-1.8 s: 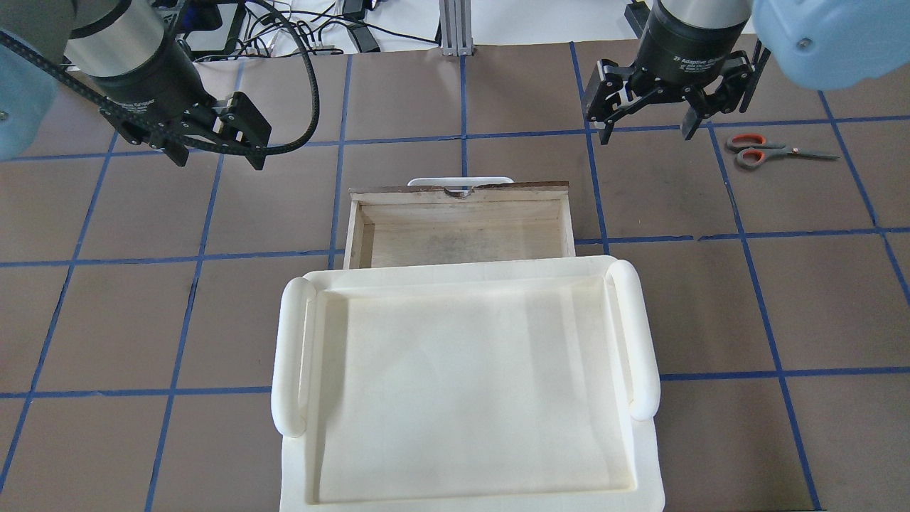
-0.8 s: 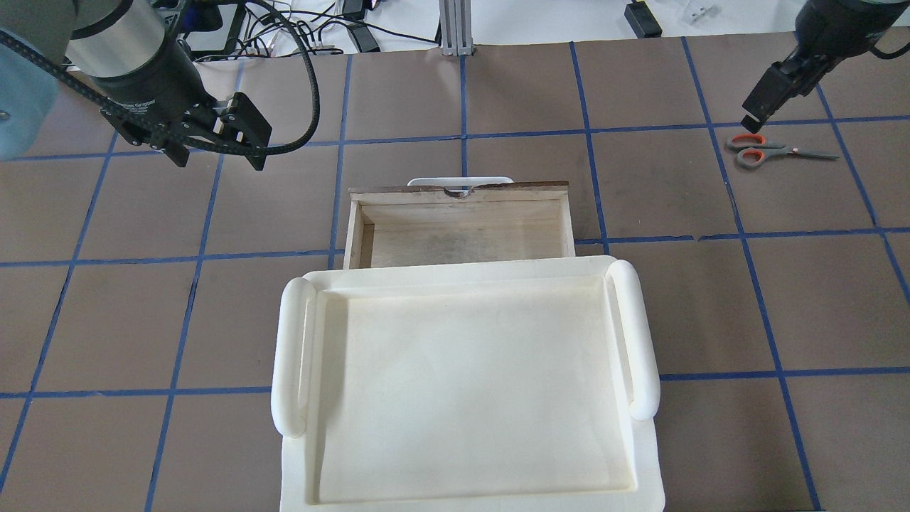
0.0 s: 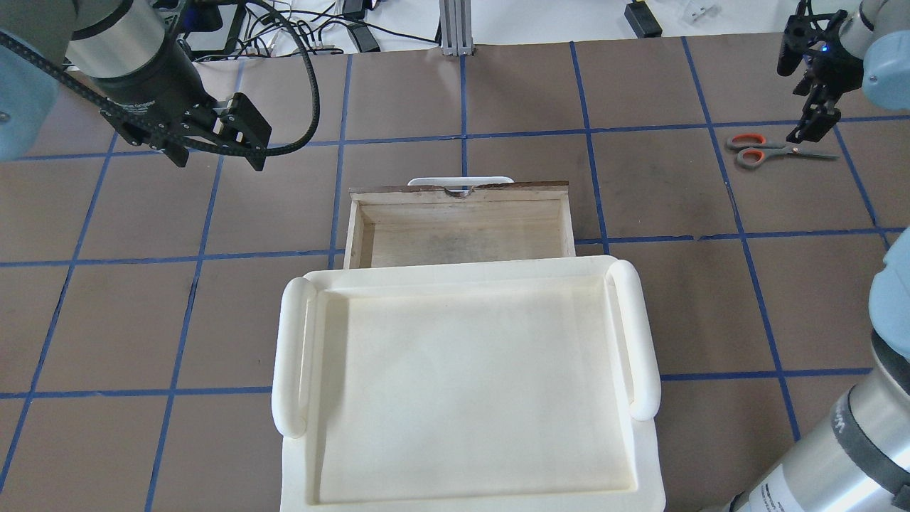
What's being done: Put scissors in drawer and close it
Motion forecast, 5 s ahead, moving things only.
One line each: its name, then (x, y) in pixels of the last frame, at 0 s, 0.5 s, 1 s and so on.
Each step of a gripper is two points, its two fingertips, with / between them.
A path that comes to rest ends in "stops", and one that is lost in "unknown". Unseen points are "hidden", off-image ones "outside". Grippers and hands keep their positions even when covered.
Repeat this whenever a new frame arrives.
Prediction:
orange-handled scissors: (776, 151) (776, 151) (776, 151) (776, 151) (776, 150) (779, 148) (788, 138) (791, 119) (756, 106) (651, 144) (544, 186)
robot's right gripper: (796, 134)/(803, 90) (793, 142)/(791, 102) (786, 157)/(779, 120) (786, 160)/(778, 125) (784, 158)/(778, 133) (784, 153)/(781, 139) (794, 141)/(790, 127) (801, 123)/(796, 108) (765, 111)/(759, 95) (672, 144)/(666, 126) (545, 194)/(542, 175)

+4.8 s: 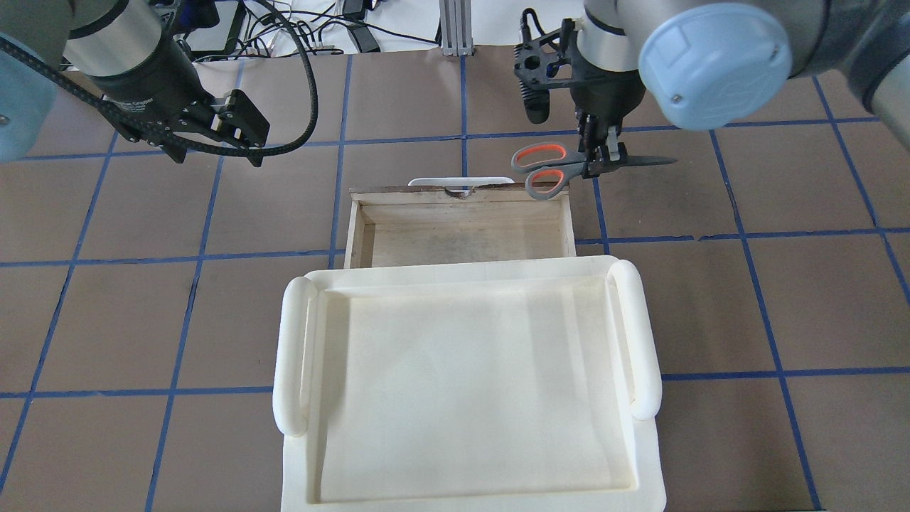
orange-handled scissors: (586, 168) (485, 211) (446, 229) (446, 232) (446, 237) stops
robot's left gripper: (188, 157)/(259, 160) (188, 156)/(259, 160) (189, 155)/(260, 159) (188, 152)/(259, 155) (189, 155)/(261, 157) (195, 159)/(265, 161) (198, 159)/(267, 160) (199, 157)/(268, 159) (192, 152)/(261, 155) (198, 146)/(268, 149) (223, 136)/(293, 139)
robot's right gripper: (590, 175)/(585, 155) (484, 220)/(482, 201) (452, 235)/(451, 216) (452, 239)/(451, 221) (452, 245)/(450, 211) (455, 240)/(454, 186) (512, 165)/(530, 107) (596, 130)/(642, 81) (606, 134)/(677, 108) (612, 127)/(692, 119) (611, 137)/(693, 133)

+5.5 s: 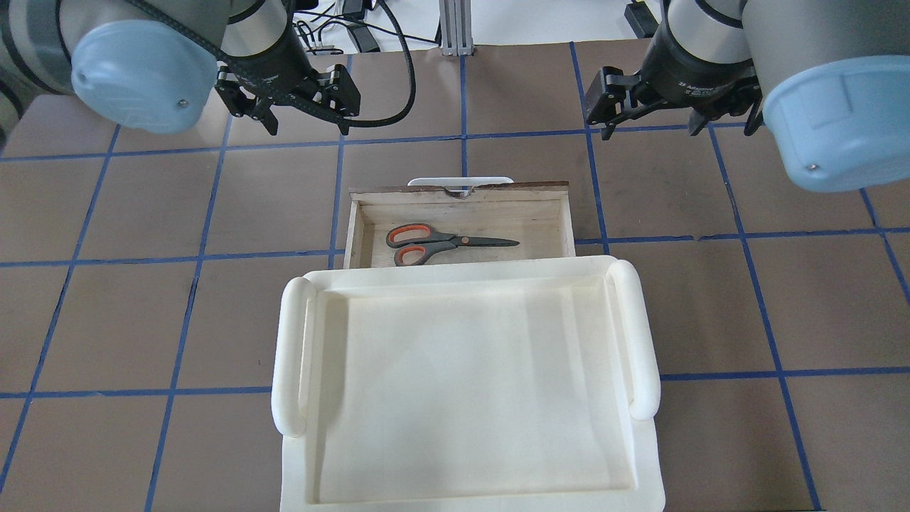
robot's left gripper: (277, 129)/(343, 129) (344, 137)/(403, 131) (376, 142)/(430, 135) (391, 160)/(441, 153) (395, 175)/(445, 167) (392, 188)/(443, 177) (388, 192)/(440, 181) (382, 197)/(436, 186) (382, 202)/(436, 190) (382, 198)/(435, 185) (386, 207)/(439, 194)

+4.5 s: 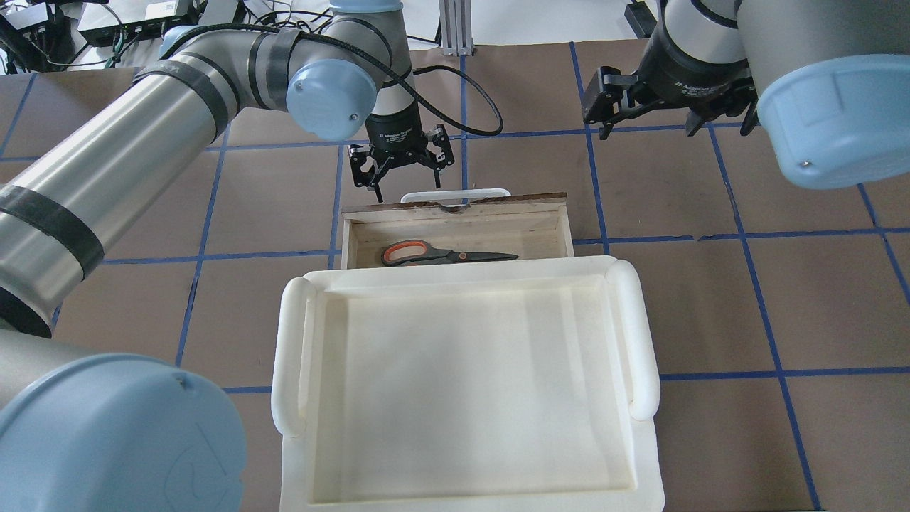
orange-handled scissors: (444, 257) (444, 257) (443, 264) (441, 276) hidden hidden hidden hidden hidden hidden hidden
wooden drawer with white handle: (456, 249) (456, 249) (456, 256) (454, 268) (454, 281) (455, 292) (458, 301) (459, 310) (458, 320) hidden hidden
robot's left gripper: (383, 198)/(435, 185) (386, 208)/(439, 195) (385, 217)/(438, 205) (380, 227)/(435, 215) (378, 241)/(434, 229) (377, 253)/(433, 242) (380, 265)/(437, 255) (381, 273)/(438, 262) (377, 281)/(436, 271) (376, 288)/(434, 277) (379, 290)/(437, 279)
robot's right gripper: (606, 131)/(685, 127) (606, 131)/(685, 128) (606, 131)/(685, 128) (606, 131)/(685, 128) (606, 131)/(686, 128) (606, 131)/(685, 128) (607, 132)/(686, 128) (606, 132)/(685, 128) (607, 132)/(686, 127) (597, 136)/(676, 134) (599, 159)/(677, 157)

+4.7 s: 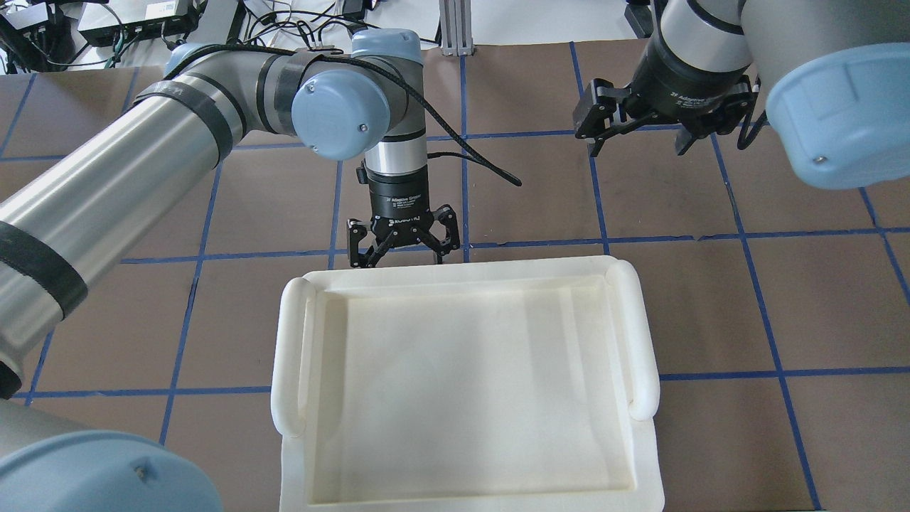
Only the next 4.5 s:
robot's left gripper: (377, 288)/(436, 278) (381, 291)/(439, 281) (385, 293)/(444, 283) (385, 294)/(444, 284) (357, 225)/(418, 213) (278, 132)/(342, 122) (183, 99)/(254, 95) (156, 116)/(229, 113) (166, 133)/(238, 129) (167, 144)/(239, 140)
robot's right gripper: (596, 147)/(675, 146) (598, 161)/(677, 159) (597, 161)/(676, 159) (597, 161)/(675, 160) (596, 162)/(675, 161) (596, 163)/(674, 162) (598, 163)/(677, 161) (600, 159)/(680, 157) (619, 136)/(699, 137) (635, 135)/(715, 138)

